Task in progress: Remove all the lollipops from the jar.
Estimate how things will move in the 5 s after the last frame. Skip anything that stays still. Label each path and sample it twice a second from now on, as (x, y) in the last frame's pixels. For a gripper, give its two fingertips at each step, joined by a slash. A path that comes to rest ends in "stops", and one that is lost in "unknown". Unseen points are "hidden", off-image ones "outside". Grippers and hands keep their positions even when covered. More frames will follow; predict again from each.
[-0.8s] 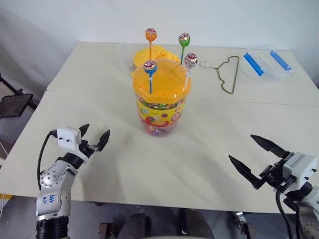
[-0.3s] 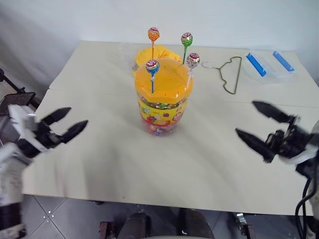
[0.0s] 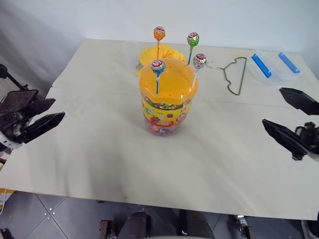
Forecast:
blue lollipop: (158, 73) (152, 73) (156, 72) (105, 101) (75, 142) (75, 156) (74, 156) hidden hidden hidden (72, 157)
orange lollipop: (159, 39) (152, 39) (157, 39) (153, 39) (154, 39) (158, 40) (157, 39) (156, 38) (148, 20) (108, 93) (81, 154)
pink and white lollipop: (198, 67) (191, 66) (196, 66) (192, 66) (193, 67) (196, 67) (195, 66) (195, 65) (196, 65) stops
green lollipop: (192, 44) (185, 44) (190, 44) (186, 44) (188, 44) stops
left gripper: (55, 100)/(65, 113) (139, 65)/(144, 89) (155, 73)/(160, 80) (105, 102)/(108, 105) (76, 141)/(78, 142) (68, 127)/(72, 134) (105, 67)/(115, 81) (148, 41)/(158, 50) (149, 19)/(151, 22) (109, 91)/(111, 93) (83, 154)/(84, 155)
right gripper: (279, 89)/(263, 120) (281, 90)/(263, 125) (274, 96)/(257, 131) (257, 101)/(245, 138) (236, 121)/(232, 157) (258, 111)/(248, 145) (286, 84)/(269, 113) (288, 78)/(266, 104) (288, 78)/(265, 103) (252, 101)/(242, 133) (222, 126)/(223, 163)

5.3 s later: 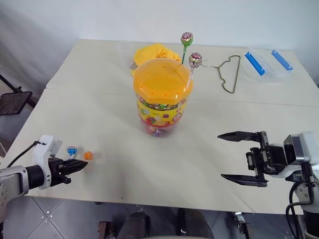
blue lollipop: (70, 157) (71, 156) (67, 161) (68, 160) (68, 160) (68, 160) (65, 162) (66, 162) stops
orange lollipop: (83, 159) (86, 152) (82, 158) (81, 165) (81, 168) (81, 166) (78, 168) (79, 168) stops
pink and white lollipop: (194, 66) (195, 66) (190, 65) (205, 68) (259, 93) (259, 141) (254, 139) (256, 140) stops
green lollipop: (186, 44) (187, 44) (181, 43) (183, 43) (183, 42) (182, 43) (174, 42) (208, 29) (241, 15) (280, 79) (283, 149)
left gripper: (85, 161)/(88, 163) (65, 106)/(74, 119) (94, 100)/(101, 124) (100, 103)/(104, 128) (119, 116)/(120, 146) (121, 119)/(123, 149) (96, 92)/(106, 115) (105, 100)/(112, 126) (114, 109)/(118, 137) (126, 126)/(125, 157) (122, 134)/(122, 161)
right gripper: (217, 137)/(221, 175) (226, 82)/(215, 105) (190, 68)/(177, 85) (199, 72)/(194, 76) (254, 97)/(252, 99) (261, 131)/(256, 136) (241, 63)/(230, 80) (245, 41)/(237, 52) (248, 20)/(244, 25) (275, 84)/(273, 86) (285, 140)/(279, 146)

